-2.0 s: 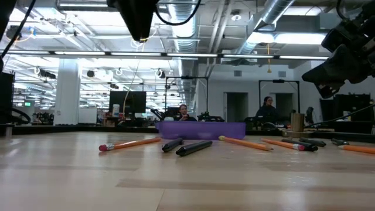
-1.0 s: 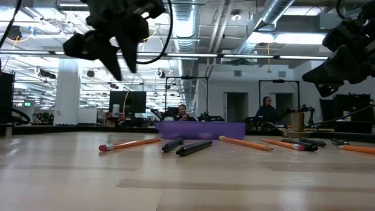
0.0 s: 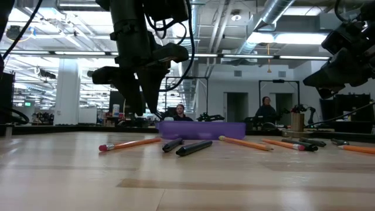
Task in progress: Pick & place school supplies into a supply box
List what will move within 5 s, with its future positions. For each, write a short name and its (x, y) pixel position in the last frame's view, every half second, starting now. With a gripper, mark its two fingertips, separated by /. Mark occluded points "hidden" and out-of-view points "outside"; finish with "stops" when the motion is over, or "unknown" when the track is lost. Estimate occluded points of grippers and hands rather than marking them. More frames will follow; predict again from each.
orange pencil with red eraser: (130, 144) (130, 144) (130, 144) (130, 144) (130, 144) (130, 144) (127, 143) (125, 143) (130, 127) (149, 88) (165, 82)
robot's left gripper: (141, 115)/(150, 114) (141, 131)/(151, 130) (139, 132)/(149, 131) (130, 153)/(139, 155) (129, 150)/(137, 152) (129, 150)/(137, 152) (129, 150)/(137, 152) (132, 150)/(133, 151) (133, 148)/(133, 148) (151, 94)/(151, 94) (181, 73)/(182, 73)

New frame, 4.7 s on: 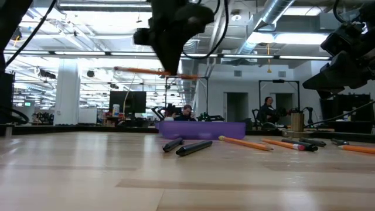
orange pencil with red eraser: (156, 73) (171, 88) (186, 104) (195, 114) hidden hidden hidden hidden hidden hidden hidden
robot's left gripper: (169, 77)/(169, 77) (190, 78)/(190, 78) (201, 109)/(201, 109) (202, 113)/(202, 113) (199, 113)/(204, 113) (201, 70)/(207, 68) outside (176, 14)/(176, 3) (148, 23)/(144, 14) (146, 25)/(139, 17) (144, 32)/(137, 23)
robot's right gripper: (305, 87)/(305, 87) (305, 87)/(305, 87) (305, 87)/(305, 87) (305, 87)/(305, 87) (305, 87)/(305, 87) (305, 87)/(305, 87) (307, 72)/(307, 72) (306, 62)/(306, 62) (309, 71)/(309, 71) (336, 94)/(343, 105) (366, 99)/outside

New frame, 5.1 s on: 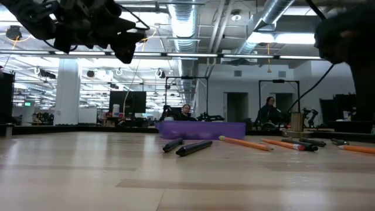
orange pencil with red eraser: (369, 150) (369, 150) (369, 150) (369, 150) (369, 150) (365, 142) (351, 111) (316, 129) (296, 139) stops
robot's left gripper: (143, 35)/(136, 26) (134, 39)/(124, 31) (129, 40)/(118, 33) (128, 42)/(117, 35) (129, 42)/(117, 34) (129, 42)/(117, 35) (128, 44)/(117, 37) (131, 43)/(120, 35) (131, 43)/(120, 36) (132, 46)/(122, 39) (132, 48)/(122, 40)
robot's right gripper: (366, 110)/outside (366, 139)/outside outside outside outside outside (342, 93)/(342, 93) (256, 77)/(256, 77) (259, 77)/(259, 77) (252, 122)/(256, 122) (263, 139)/(266, 137)

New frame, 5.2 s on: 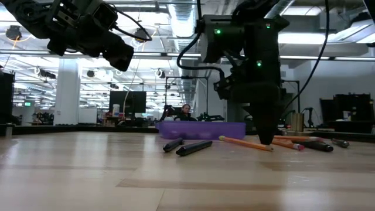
robot's right gripper: (268, 146)/(270, 143) (258, 128)/(260, 126) (267, 108)/(274, 106) (271, 118)/(278, 115) (290, 122)/(296, 119) (271, 115)/(279, 117) (274, 131)/(283, 132) stops

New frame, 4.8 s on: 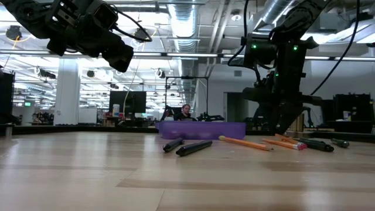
orange pencil with red eraser: (289, 140) (289, 140) (289, 140) (289, 140) (289, 140) (290, 140) (291, 141) (304, 141) (312, 140) (298, 124) (273, 98)
black pen: (312, 145) (312, 145) (312, 145) (312, 145) (312, 145) (312, 145) (313, 145) (328, 144) (337, 144) stops
black pen: (312, 142) (312, 142) (312, 142) (312, 142) (312, 142) (312, 142) (312, 142) (324, 142) (332, 142) stops
robot's right gripper: (272, 133)/(280, 133) (271, 132)/(280, 132) (271, 132)/(280, 132) (272, 136)/(281, 136) (272, 135)/(281, 136) (272, 141)/(281, 141) (270, 140)/(279, 140) (272, 140)/(276, 140) (273, 140)/(274, 140) (264, 132)/(265, 132) (241, 100)/(242, 100)

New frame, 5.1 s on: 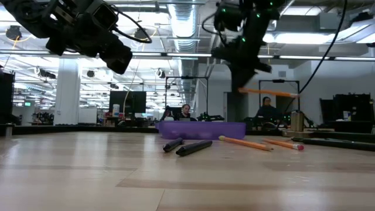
orange pencil with red eraser: (268, 93) (234, 95) (212, 108) hidden hidden hidden hidden hidden hidden hidden hidden
robot's left gripper: (129, 49)/(118, 40) (132, 10)/outside (137, 11)/outside (135, 10)/outside (134, 17)/(123, 4) (139, 41)/(132, 32) (138, 46)/(129, 38) (134, 54)/(126, 46) (134, 56)/(126, 49) (134, 56)/(125, 51) (132, 63)/(123, 58)
robot's right gripper: (233, 93)/(234, 93) (201, 88)/(201, 88) (178, 102)/(178, 102) (178, 110)/(179, 110) (187, 93)/(189, 93) (236, 58)/(239, 60) (287, 81)/(291, 83) (326, 114)/(336, 113) (330, 126)/(342, 125) (330, 127)/(343, 126) (332, 127)/(346, 127)

